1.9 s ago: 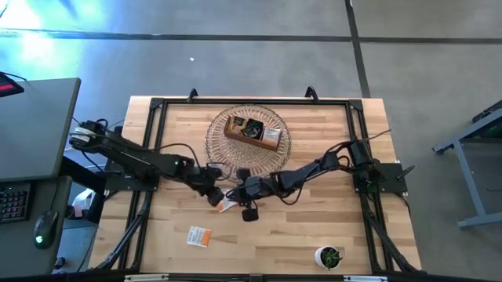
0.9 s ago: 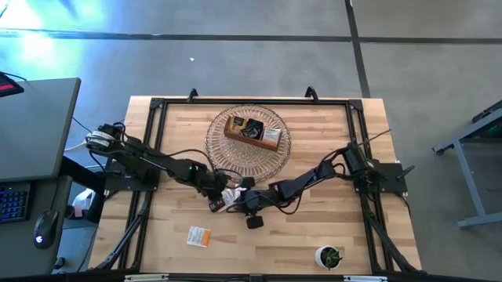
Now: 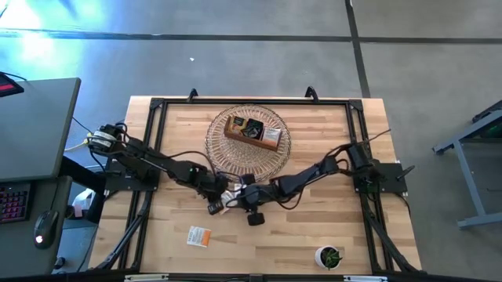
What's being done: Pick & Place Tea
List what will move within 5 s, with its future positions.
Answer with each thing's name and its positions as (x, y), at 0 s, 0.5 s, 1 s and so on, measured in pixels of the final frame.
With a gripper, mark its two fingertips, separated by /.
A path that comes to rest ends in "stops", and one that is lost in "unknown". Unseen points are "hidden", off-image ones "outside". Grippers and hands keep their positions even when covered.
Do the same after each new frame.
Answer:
white and orange tea bag: (229, 196) (231, 186) (234, 179) (237, 177) (240, 175) hidden hidden hidden hidden hidden (271, 133)
white and orange tea bag: (227, 201) (246, 194) stops
robot's left gripper: (220, 199)/(220, 199) (225, 184)/(225, 184) (229, 179)/(229, 179) (230, 176)/(230, 176) (233, 176)/(233, 176) (235, 173)/(237, 176) (235, 168)/(237, 174) (233, 161)/(236, 167) (232, 159)/(235, 165) stops
robot's right gripper: (236, 206)/(235, 201) (239, 189)/(240, 183) (241, 181)/(242, 176) (240, 178)/(241, 173) (240, 175)/(240, 173) (241, 178)/(241, 178) (258, 163)/(258, 162) (270, 132)/(271, 132) (268, 136)/(269, 136) (270, 129)/(272, 124) (259, 134)/(261, 128)

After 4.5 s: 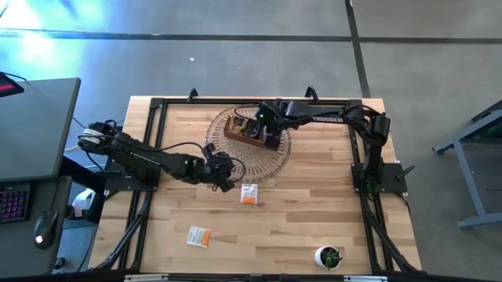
white and orange tea bag: (249, 194) (249, 194) (249, 194) (249, 194) (248, 205) stops
robot's left gripper: (231, 160)/(234, 165) (230, 160)/(233, 166) (228, 177)/(229, 184) (229, 186)/(231, 192) (230, 189)/(232, 195) (232, 198)/(234, 204) (237, 213)/(238, 219) (240, 217)/(240, 217) (243, 221)/(243, 221) stops
robot's right gripper: (270, 129)/(272, 124) (259, 134)/(261, 128) (246, 195)/(245, 189) (255, 202)/(255, 195) (254, 220)/(253, 214) (252, 220)/(251, 214) (251, 201)/(251, 194) (252, 200)/(252, 194) (249, 202)/(250, 196) (250, 205)/(251, 199) (255, 198)/(256, 193)

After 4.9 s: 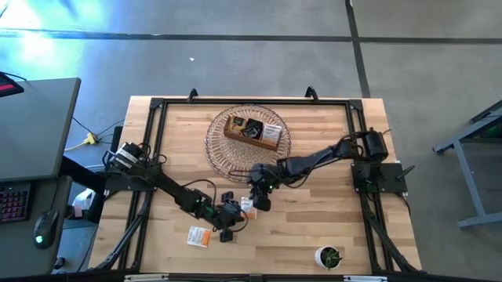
white and orange tea bag: (249, 208) (249, 208) (250, 208) (251, 208) (252, 208) (251, 208) (256, 197) (271, 142) hidden hidden hidden
robot's left gripper: (243, 220)/(243, 220) (245, 221)/(245, 221) (245, 214)/(245, 214) (245, 215)/(245, 215) (245, 215)/(245, 215) (245, 213)/(245, 213) (237, 207)/(237, 207) (215, 176)/(215, 176) (212, 173)/(212, 173) (210, 168)/(210, 168) (210, 168)/(210, 168)
robot's right gripper: (250, 200)/(251, 195) (254, 199)/(255, 194) (254, 199)/(255, 194) (256, 208)/(256, 202) (257, 205)/(259, 200) (257, 204)/(258, 202) (256, 199)/(256, 198) (265, 138)/(265, 138) (273, 131)/(273, 131) (273, 134)/(273, 134) (270, 141)/(271, 138)

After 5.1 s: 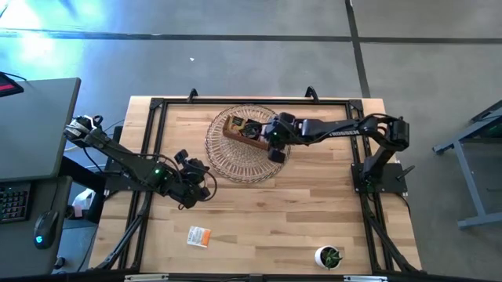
white and orange tea bag: (199, 237) (199, 237) (199, 237) (211, 231) (232, 211) (238, 203) (241, 199) (242, 196) (240, 196) (245, 192) hidden
robot's left gripper: (210, 168)/(210, 168) (204, 193)/(204, 193) (196, 239)/(196, 239) (201, 234)/(201, 234) (220, 211)/(220, 211) (228, 198)/(228, 198) (232, 193)/(232, 193) (233, 194)/(233, 194) (234, 187)/(234, 187) (238, 190)/(238, 190) (229, 182)/(229, 182)
robot's right gripper: (270, 141)/(272, 137) (262, 135)/(265, 130) (252, 167)/(253, 161) (247, 171)/(249, 165) (245, 184)/(245, 178) (244, 191)/(246, 187) (245, 193)/(248, 189) (247, 192)/(250, 189) (242, 196)/(245, 193) (244, 192)/(244, 192) (263, 139)/(263, 139)

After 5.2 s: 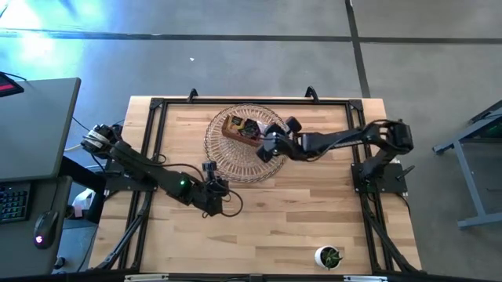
robot's left gripper: (228, 181)/(228, 181) (228, 181)/(228, 181) (228, 181)/(228, 181) (228, 181)/(228, 181) (228, 181)/(228, 181) (227, 181)/(227, 181) (227, 181)/(227, 181) (227, 181)/(227, 181) (227, 182)/(227, 182) (227, 181)/(227, 181) (195, 164)/(195, 164)
robot's right gripper: (268, 132)/(268, 132) (269, 133)/(269, 133) (267, 137)/(270, 134) (267, 133)/(271, 128) (263, 128)/(266, 125) (269, 132)/(272, 130) (266, 130)/(267, 129) (268, 132)/(268, 132) (267, 128)/(267, 128) (267, 140)/(269, 138) (281, 139)/(285, 134)

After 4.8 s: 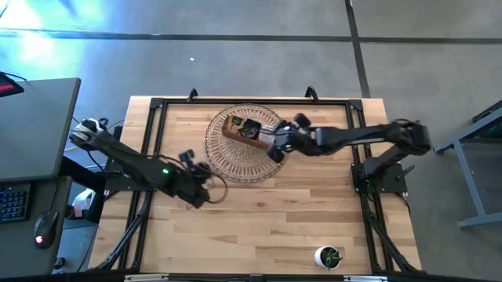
robot's left gripper: (210, 172)/(210, 172) (181, 155)/(181, 155) (185, 154)/(185, 154) (188, 157)/(188, 157) (193, 173)/(193, 173) (200, 158)/(200, 158) stops
robot's right gripper: (273, 135)/(277, 131) (294, 148)/(297, 141) (300, 162)/(301, 155) (311, 159)/(312, 153) stops

